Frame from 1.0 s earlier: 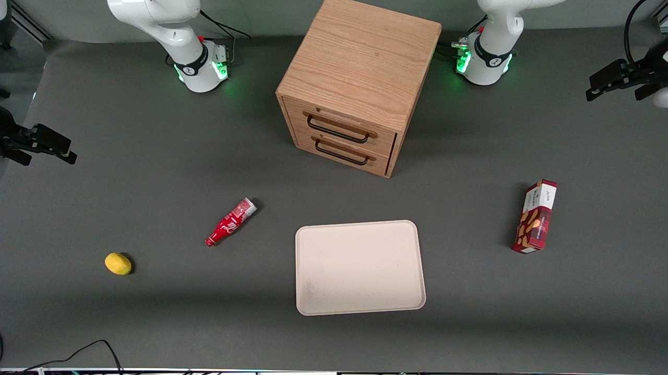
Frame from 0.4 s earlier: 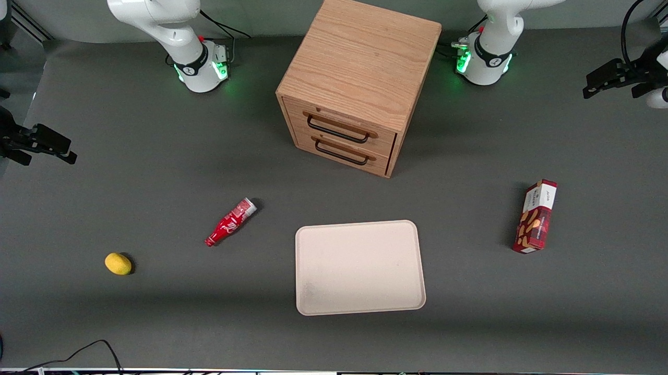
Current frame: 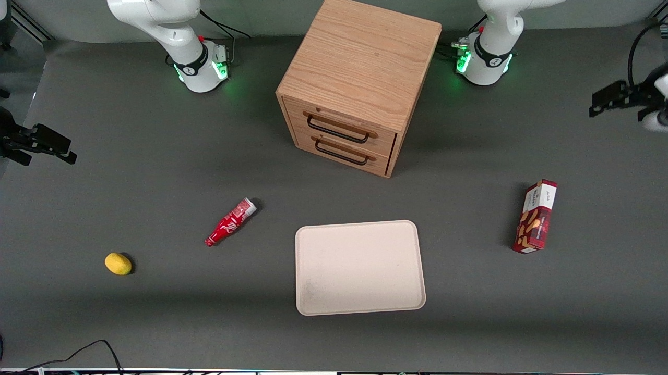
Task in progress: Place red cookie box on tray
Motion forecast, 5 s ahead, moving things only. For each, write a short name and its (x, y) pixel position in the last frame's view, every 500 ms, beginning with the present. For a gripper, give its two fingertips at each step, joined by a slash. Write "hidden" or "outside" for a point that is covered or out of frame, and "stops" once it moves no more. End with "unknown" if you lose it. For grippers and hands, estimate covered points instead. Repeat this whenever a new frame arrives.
red cookie box: (534, 217) (534, 217) (534, 217) (534, 217) (534, 217) (521, 210) (505, 203) (489, 196) (444, 218) (420, 245) (414, 249)
gripper: (591, 114)/(636, 118) (573, 163)/(609, 174) (543, 195)/(574, 207) (527, 205)/(555, 216) (528, 208)/(544, 214) (540, 211)/(548, 214) (574, 196)/(583, 199) (496, 183)/(505, 183) (425, 212)/(434, 211) (414, 239)/(422, 238) (406, 244)/(414, 243)

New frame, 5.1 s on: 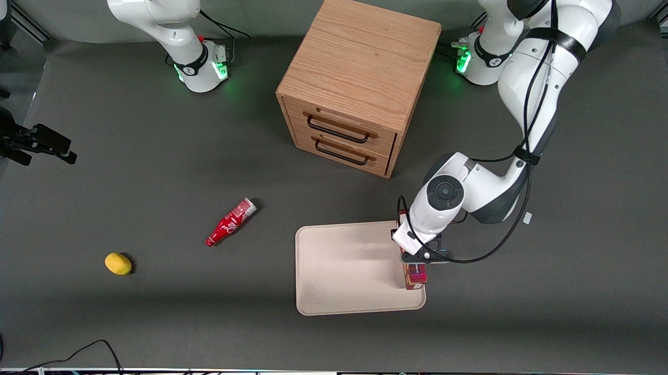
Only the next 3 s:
gripper: (406, 244)/(414, 243) (406, 247)/(414, 246) (402, 249)/(420, 249) (408, 251)/(439, 249) (465, 215)/(503, 208) (573, 139)/(619, 137) (591, 94)/(636, 93)

